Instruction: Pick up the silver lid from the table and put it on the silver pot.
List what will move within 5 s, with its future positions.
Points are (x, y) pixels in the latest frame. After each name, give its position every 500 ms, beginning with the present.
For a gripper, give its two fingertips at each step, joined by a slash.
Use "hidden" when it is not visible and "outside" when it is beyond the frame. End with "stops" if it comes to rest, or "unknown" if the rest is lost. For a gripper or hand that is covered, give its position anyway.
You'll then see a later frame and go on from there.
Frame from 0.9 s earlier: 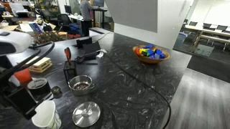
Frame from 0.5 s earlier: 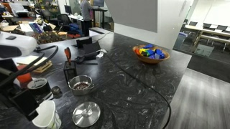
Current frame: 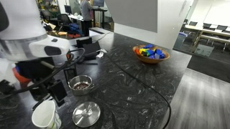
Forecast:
silver lid: (87, 114) (87, 114) (87, 114) (87, 114) (87, 114) (87, 114) (87, 114) (87, 115) (87, 114) (90, 112) (87, 91)
gripper: (61, 104)/(46, 93) (80, 110)/(72, 95) (80, 109)/(72, 94) (79, 112)/(73, 97) (80, 118)/(73, 104) (85, 118)/(77, 105) (88, 118)/(79, 105) (89, 117)/(82, 109) (88, 113)/(86, 111) (89, 112)/(89, 111) (90, 91)/(89, 91)

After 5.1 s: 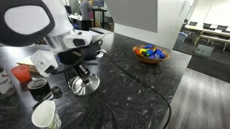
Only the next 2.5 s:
silver lid: (86, 84) (83, 82) (80, 80) (80, 82) stops
gripper: (87, 83)/(86, 83) (79, 77)/(79, 77) (81, 78)/(81, 78) (81, 81)/(81, 81) (84, 80)/(79, 79) (94, 78)/(84, 73)

